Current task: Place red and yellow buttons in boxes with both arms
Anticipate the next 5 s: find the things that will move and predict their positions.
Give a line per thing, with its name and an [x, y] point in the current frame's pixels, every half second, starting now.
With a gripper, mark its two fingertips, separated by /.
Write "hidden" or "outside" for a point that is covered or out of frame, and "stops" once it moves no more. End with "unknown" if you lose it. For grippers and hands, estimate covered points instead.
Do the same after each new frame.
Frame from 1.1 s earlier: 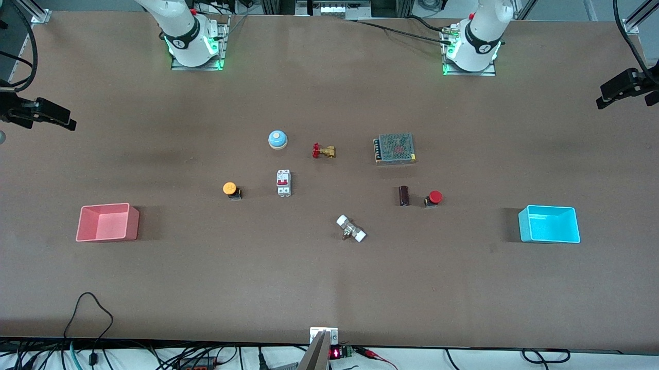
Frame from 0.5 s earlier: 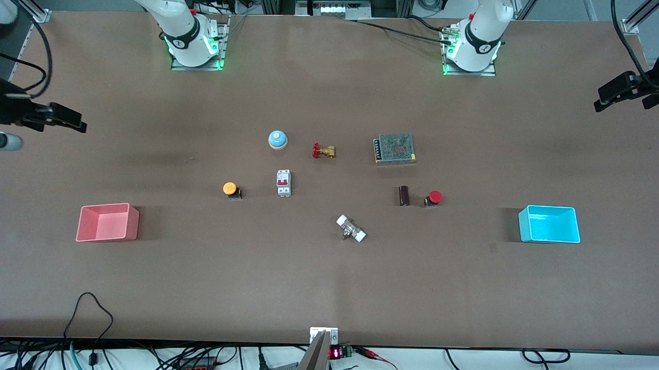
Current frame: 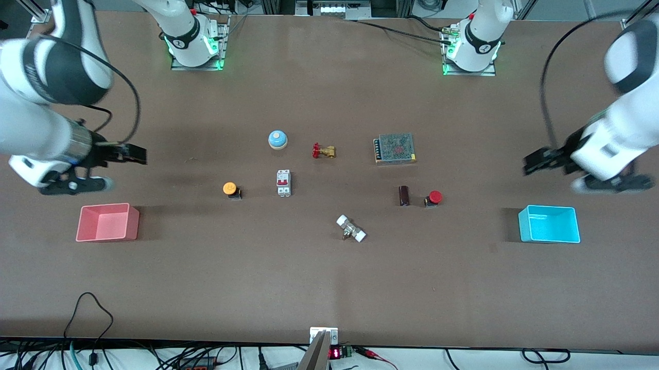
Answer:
yellow push button: [232, 190] [232, 190] [232, 190] [232, 190] [232, 190] [232, 190] [232, 190] [228, 192] [199, 201] [133, 210] [92, 217]
red push button: [433, 198] [433, 198] [433, 198] [433, 198] hidden hidden [530, 211] [563, 215] [555, 223] [551, 226] [551, 226]
robot's left gripper: [522, 174]/[559, 173] [447, 199]/[478, 198] [420, 198]/[447, 196] [419, 201]/[444, 198] [426, 203]/[440, 201] [450, 211]/[462, 210] [526, 212]/[539, 213] [555, 217]/[568, 219] [545, 226]/[558, 228] [541, 228]/[553, 230] [537, 227]/[562, 230]
robot's right gripper: [110, 165]/[145, 162] [173, 181]/[204, 176] [204, 188]/[233, 184] [211, 193]/[239, 189] [218, 192]/[245, 189] [217, 191]/[244, 189] [224, 191]/[240, 190] [225, 191]/[237, 190] [194, 202]/[208, 203] [127, 209]/[141, 210] [85, 215]/[100, 216]

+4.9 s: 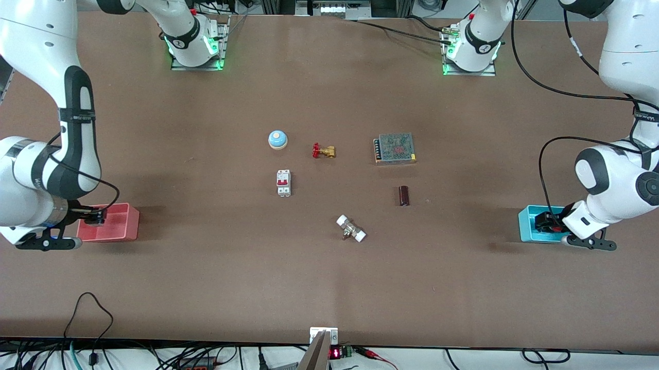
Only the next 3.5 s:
yellow push button: [91, 216] [98, 221] [103, 223] stops
robot's left gripper: [538, 227]/[560, 230] [543, 227]/[570, 231] [570, 221]/[603, 226] [560, 204]/[593, 206] [556, 173]/[593, 177] [583, 137]/[626, 139] [589, 125]/[634, 126] [596, 116]/[642, 117]
robot's right gripper: [89, 214]/[103, 215] [94, 219]/[108, 219] [102, 223]/[115, 224] [106, 223]/[120, 224] [91, 226]/[119, 227] [64, 216]/[95, 217] [65, 206]/[99, 202] [40, 181]/[80, 179]

